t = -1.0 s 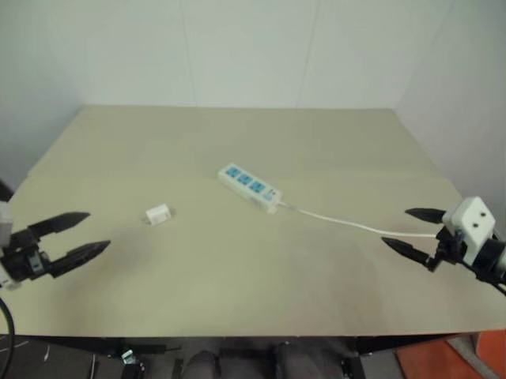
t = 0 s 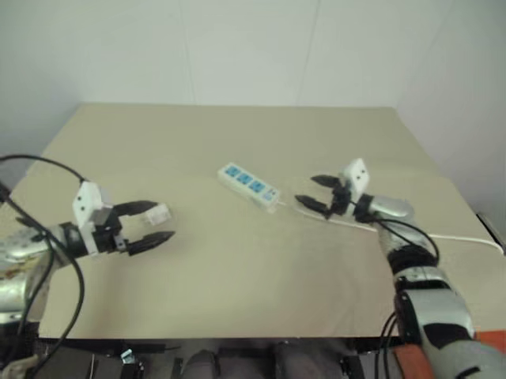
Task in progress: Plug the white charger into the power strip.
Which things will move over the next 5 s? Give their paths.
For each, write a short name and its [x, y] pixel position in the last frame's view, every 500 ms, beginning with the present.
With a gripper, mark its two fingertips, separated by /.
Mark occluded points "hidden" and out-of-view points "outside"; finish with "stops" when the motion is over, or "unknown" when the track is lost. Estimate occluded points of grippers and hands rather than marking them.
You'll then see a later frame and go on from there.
white charger: [158, 215] [156, 216] [153, 216] [150, 217] [150, 217] [152, 216] [147, 217] [145, 218] [145, 218] [161, 210] [199, 189]
white power strip with blue sockets: [249, 187] [247, 188] [245, 188] [243, 189] [241, 191] [239, 215] [231, 241] [227, 250] stops
left gripper: [159, 204]/[176, 232] [169, 208]/[185, 237] [174, 212]/[189, 240] [179, 215]/[194, 243] [174, 213]/[192, 240] [159, 204]/[182, 227] [143, 203]/[171, 222] [138, 207]/[165, 225] [143, 211]/[166, 225] [164, 201]/[176, 210] [204, 174]/[210, 183]
right gripper: [310, 178]/[294, 197] [289, 186]/[274, 203] [277, 189]/[261, 207] [266, 193]/[251, 210] [267, 194]/[253, 211] [269, 211]/[258, 233] [263, 229]/[258, 257] [260, 235]/[257, 265] stops

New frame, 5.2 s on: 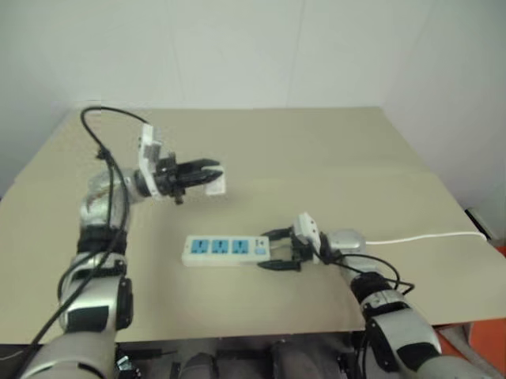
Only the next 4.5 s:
white charger: [214, 181] [227, 208] [238, 233] [240, 240] [239, 243] [236, 246] [236, 248] [237, 248] [238, 247] [246, 247]
left gripper: [220, 163]/[224, 172] [235, 191]/[236, 201] [247, 217]/[247, 228] [249, 225]/[249, 235] [247, 228]/[247, 239] [244, 233]/[245, 245] [243, 236]/[244, 249] [236, 235]/[235, 264] [185, 192]/[192, 223] [147, 219]/[157, 252]
right gripper: [260, 235]/[257, 265] [259, 236]/[256, 265] [258, 236]/[255, 265] [258, 236]/[255, 265] [257, 236]/[254, 266] [257, 238]/[253, 267] [257, 239]/[253, 268] [258, 239]/[254, 268] [259, 239]/[255, 271] [312, 221]/[310, 256]

